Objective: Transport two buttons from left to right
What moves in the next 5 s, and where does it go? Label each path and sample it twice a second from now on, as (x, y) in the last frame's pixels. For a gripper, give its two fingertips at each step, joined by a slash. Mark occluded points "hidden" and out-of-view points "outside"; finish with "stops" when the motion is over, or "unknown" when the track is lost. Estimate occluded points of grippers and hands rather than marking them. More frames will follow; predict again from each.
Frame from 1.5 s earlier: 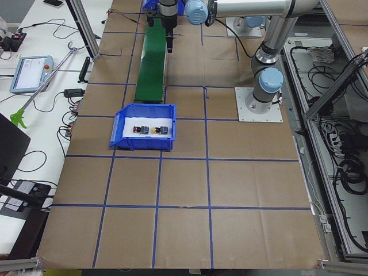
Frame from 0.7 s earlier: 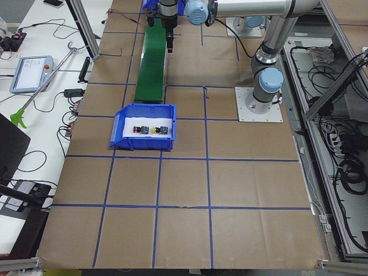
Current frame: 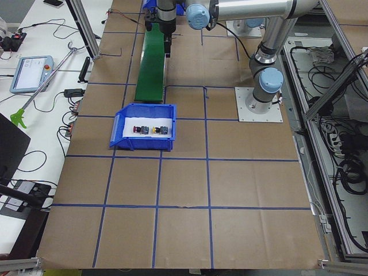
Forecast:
yellow push button: (160, 131) (160, 131) (160, 131) (160, 131) (160, 131) (160, 131) (160, 131) (160, 131) (156, 127) (153, 120) (150, 104)
robot's left gripper: (168, 57)/(169, 45) (165, 80)/(166, 66) (167, 104)/(168, 89) (159, 119)/(161, 103) (158, 128)/(160, 113) (162, 135)/(163, 121) (163, 137)/(164, 124) (161, 135)/(162, 125) (158, 133)/(159, 126) (155, 125)/(156, 118) (152, 114)/(152, 107)

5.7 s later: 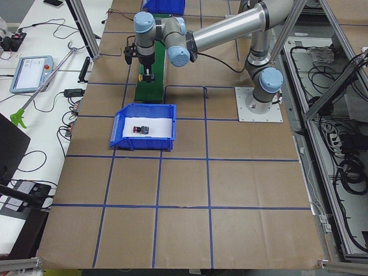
yellow push button: (147, 78) (148, 79) (149, 79) (149, 77) (150, 75) (150, 72) (151, 71) hidden hidden hidden hidden
robot's left gripper: (149, 82)/(149, 76) (149, 78)/(149, 73) (152, 84)/(151, 79) (149, 82)/(148, 72) (148, 75)/(147, 63) (146, 73)/(146, 61) (145, 94)/(146, 80) (148, 115)/(149, 100) (144, 124)/(145, 109) (141, 133)/(143, 119) (142, 136)/(144, 122)

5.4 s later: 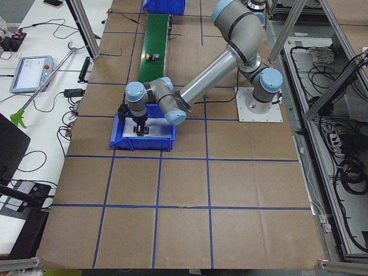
red push button: (141, 130) (141, 126) (141, 121) (143, 110) (145, 96) (147, 79) (148, 76) (148, 79) (149, 81) (149, 80) (150, 77)
robot's left gripper: (142, 135)/(144, 123) (140, 132)/(141, 126) (140, 126)/(141, 120) (148, 118)/(149, 112) (148, 100)/(147, 94) (149, 81)/(148, 75) (151, 83)/(150, 79) (151, 87)/(150, 82) (149, 84)/(147, 72) (157, 70)/(155, 58) (169, 58)/(168, 46)
robot's right gripper: outside outside outside outside outside (177, 1)/outside (168, 8)/(168, 1) (165, 12)/(165, 4) (164, 14)/(164, 7) (161, 17)/(161, 11) (158, 23)/(159, 17)

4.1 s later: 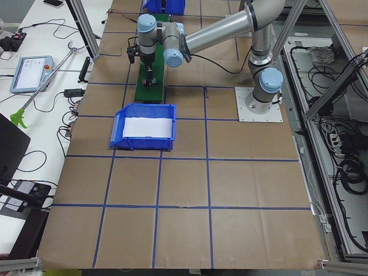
red push button: (149, 82) (149, 79) (150, 77) (150, 74) (150, 72) (151, 69) (151, 66) (151, 64) (152, 61) (152, 59) (152, 57)
robot's left gripper: (150, 81)/(147, 70) (159, 67)/(158, 55) (171, 56)/(170, 44) stops
robot's right gripper: (164, 14)/(164, 7) (160, 19)/(161, 12) (158, 25)/(159, 18) (158, 29)/(159, 22) (159, 32)/(159, 26) (159, 33)/(159, 28) (156, 19)/(156, 16) outside outside outside (176, 2)/outside

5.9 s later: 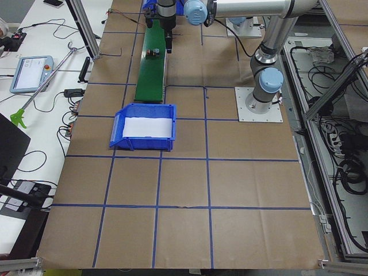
red push button: (152, 52) (153, 50) (153, 47) (153, 45) (154, 43) (154, 40) (154, 38) (154, 36) (155, 34) (155, 32) (155, 29)
robot's right gripper: (177, 5)/outside outside outside outside outside (161, 1)/outside (162, 3)/outside (160, 8)/(162, 1) (159, 13)/(161, 6) (159, 19)/(160, 13) (158, 25)/(160, 18)

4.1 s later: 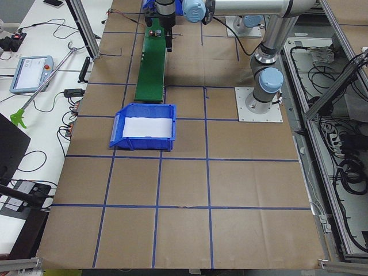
red push button: (155, 33) (155, 31) (155, 29) (155, 27) (156, 25) hidden hidden hidden hidden hidden hidden
robot's right gripper: (159, 14)/(161, 7) (158, 21)/(160, 14) (158, 26)/(159, 19) (158, 30)/(159, 25) (159, 28)/(160, 25) (158, 12)/(158, 8) outside outside outside (165, 3)/(166, 0) (164, 4)/(165, 1)

